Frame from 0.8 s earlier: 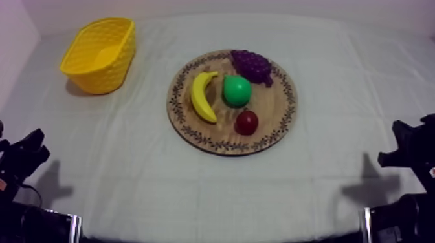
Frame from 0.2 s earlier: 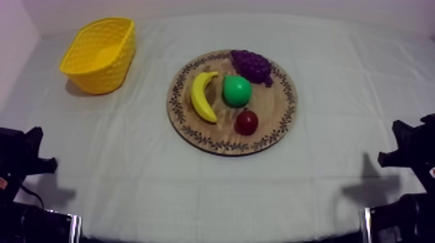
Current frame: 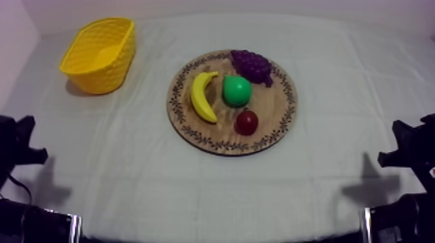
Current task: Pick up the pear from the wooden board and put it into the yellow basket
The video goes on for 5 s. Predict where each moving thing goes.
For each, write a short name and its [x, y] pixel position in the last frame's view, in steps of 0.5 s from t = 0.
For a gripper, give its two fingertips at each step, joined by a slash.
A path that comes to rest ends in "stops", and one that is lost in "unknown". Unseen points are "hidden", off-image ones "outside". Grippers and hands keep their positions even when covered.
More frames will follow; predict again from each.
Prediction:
green pear: [237, 91] [237, 91] [237, 91] [237, 91] [237, 91] [237, 91] [237, 91] [237, 90] [229, 69] [164, 27] [100, 37]
robot's left gripper: [33, 122]/[33, 122] [27, 20]/[27, 20] outside [180, 30]/[180, 30] [177, 47]/[214, 43] [195, 65]/[241, 61] [211, 84]/[253, 82] [219, 98]/[252, 100] [217, 83]/[246, 83] [141, 25]/[170, 16] [85, 59]/[109, 51]

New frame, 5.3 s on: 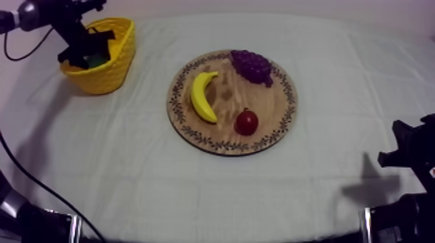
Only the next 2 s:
robot's left gripper: [89, 71]/[113, 64] [91, 56]/[102, 53] [61, 54]/[61, 54] [43, 133]/[43, 133] [42, 128]/[42, 128]

